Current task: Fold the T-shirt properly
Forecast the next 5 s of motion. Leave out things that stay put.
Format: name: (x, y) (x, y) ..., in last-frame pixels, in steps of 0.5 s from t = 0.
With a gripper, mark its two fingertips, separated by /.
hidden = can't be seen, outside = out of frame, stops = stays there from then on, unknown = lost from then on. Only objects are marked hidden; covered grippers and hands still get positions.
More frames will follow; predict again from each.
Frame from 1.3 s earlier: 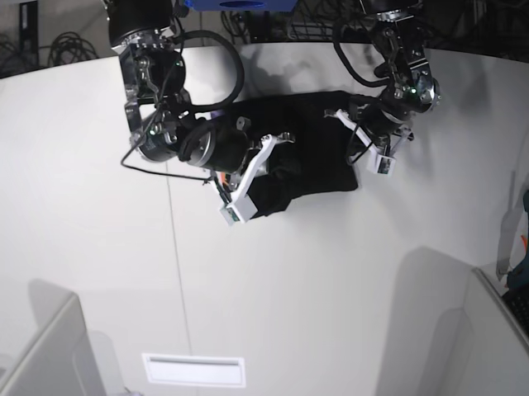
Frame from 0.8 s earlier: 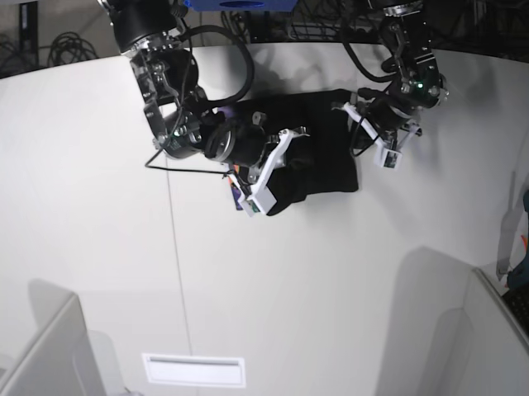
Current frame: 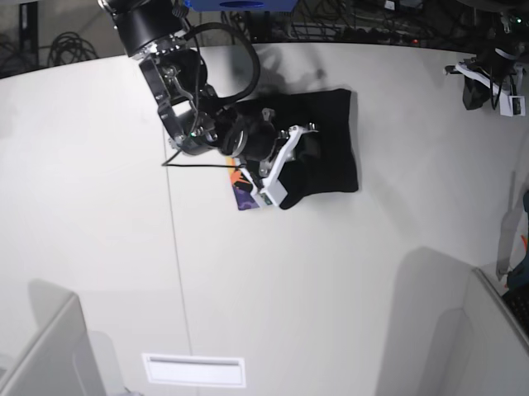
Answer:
robot's left gripper: (466, 108)/(466, 108) (467, 99)/(466, 99) (467, 99)/(467, 99) (486, 93)/(486, 93) (494, 92)/(493, 92) (494, 92)/(493, 92) (494, 92)/(494, 92) (493, 99)/(492, 99) (457, 119)/(457, 119) (416, 144)/(381, 141) (357, 146)/(337, 148)
robot's right gripper: (312, 162)/(309, 163) (321, 163)/(318, 164) (336, 158)/(315, 163) (311, 186)/(311, 186) (269, 179)/(269, 179) (331, 149)/(331, 149) (348, 149)/(347, 149) (343, 116)/(343, 116) (347, 138)/(347, 139) (242, 184)/(241, 184) (219, 180)/(219, 180)

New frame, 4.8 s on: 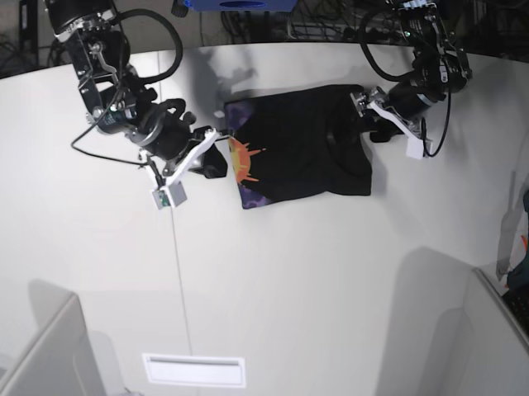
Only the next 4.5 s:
black T-shirt with sun print: (298, 144) (290, 143) (295, 132) (291, 136) (283, 140) (283, 142) (283, 147) stops
robot's left gripper: (372, 143)/(339, 141) (335, 146)/(330, 146) (335, 162)/(330, 157) (291, 185)/(290, 177) (279, 185)/(280, 177) (280, 191)/(280, 177) (281, 255)/(277, 215) (362, 201)/(362, 201) (405, 65)/(405, 64) outside
robot's right gripper: (221, 181)/(221, 181) (215, 180)/(215, 180) (146, 170)/(146, 170) (113, 144)/(113, 144) (110, 141)/(110, 140) (111, 143)/(111, 143) (111, 143)/(111, 143) (110, 136)/(110, 136) (76, 55)/(76, 55) outside

